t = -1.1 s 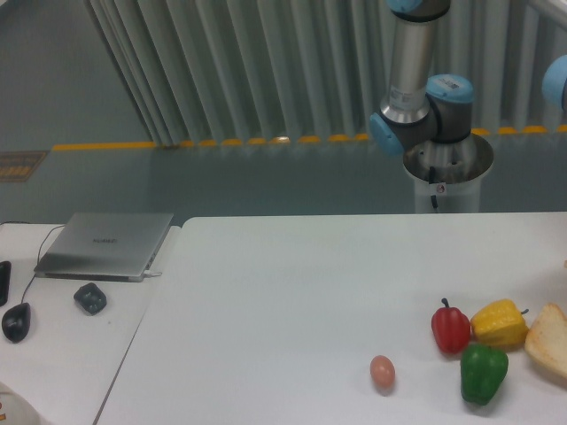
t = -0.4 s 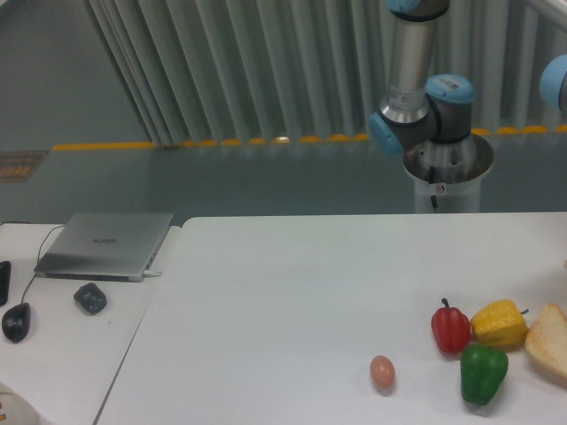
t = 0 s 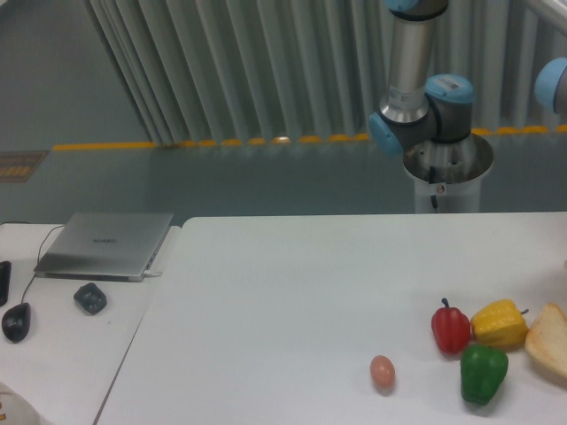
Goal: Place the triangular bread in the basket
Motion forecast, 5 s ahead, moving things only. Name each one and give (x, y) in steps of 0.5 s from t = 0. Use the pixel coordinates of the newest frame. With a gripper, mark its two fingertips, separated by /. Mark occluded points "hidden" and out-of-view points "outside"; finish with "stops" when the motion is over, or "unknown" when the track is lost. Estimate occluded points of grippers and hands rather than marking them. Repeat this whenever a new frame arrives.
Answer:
triangular bread slice: (554, 344) (554, 344) (554, 344) (554, 344) (554, 344) (554, 348) (556, 355) (556, 358) (554, 347) (550, 334) hidden
gripper: outside outside outside/(535, 247) outside/(534, 289) outside/(551, 293) outside/(546, 292) outside/(559, 303) outside outside outside outside

